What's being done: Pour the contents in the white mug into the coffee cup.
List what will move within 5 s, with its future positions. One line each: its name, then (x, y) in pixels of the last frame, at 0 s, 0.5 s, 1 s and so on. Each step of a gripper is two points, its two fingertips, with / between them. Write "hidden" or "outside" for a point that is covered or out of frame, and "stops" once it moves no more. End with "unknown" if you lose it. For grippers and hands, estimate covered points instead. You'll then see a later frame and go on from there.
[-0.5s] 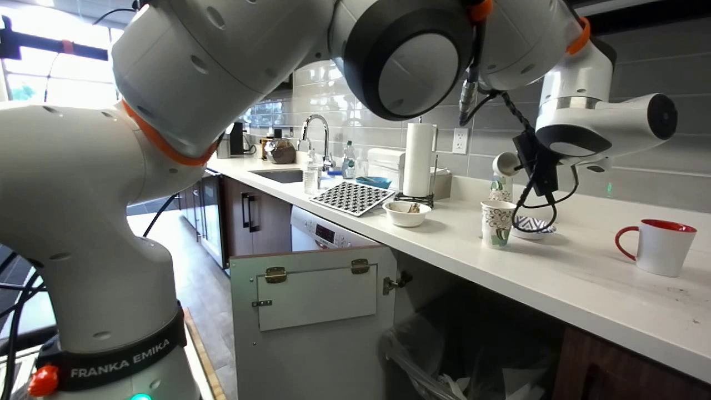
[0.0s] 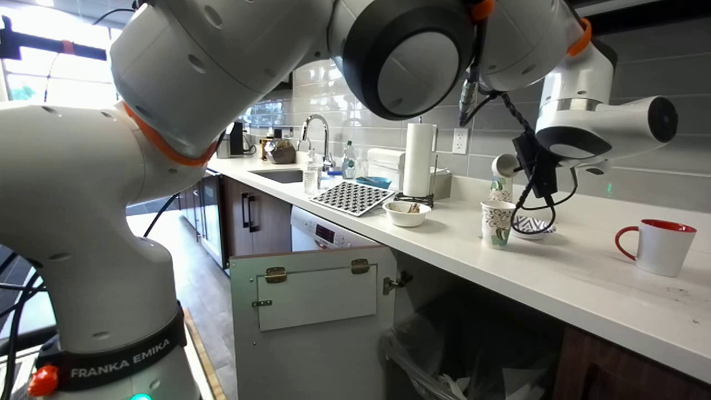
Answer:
small white mug: (508, 166) (506, 169) (505, 172) (503, 175) (507, 178) (516, 180) (530, 190) (540, 209) (542, 229) (545, 246) (547, 256)
gripper: (513, 167)/(511, 164) (510, 166)/(509, 163) (511, 176)/(509, 172) (508, 179)/(506, 176) (512, 184)/(510, 181) (524, 184)/(522, 180) (542, 196)/(539, 193) (555, 216)/(552, 213) (559, 239)/(556, 236) (564, 258)/(561, 255) (565, 268)/(562, 265)

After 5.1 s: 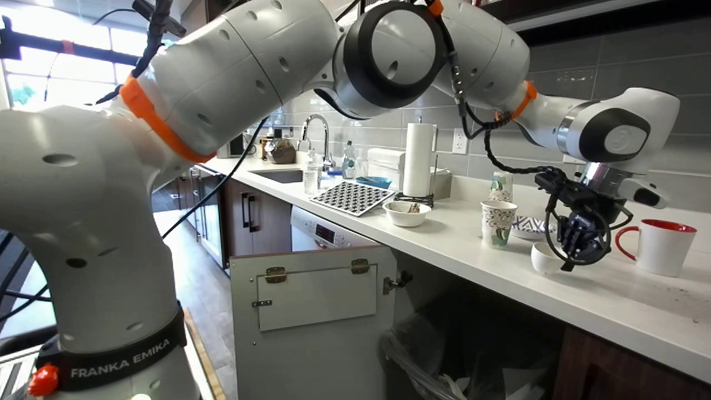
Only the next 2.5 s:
gripper: (566, 271)/(563, 268) (569, 275)/(566, 272) (584, 273)/(568, 258) (607, 237)/(581, 217) (602, 182)/(568, 167) (579, 160)/(541, 148)

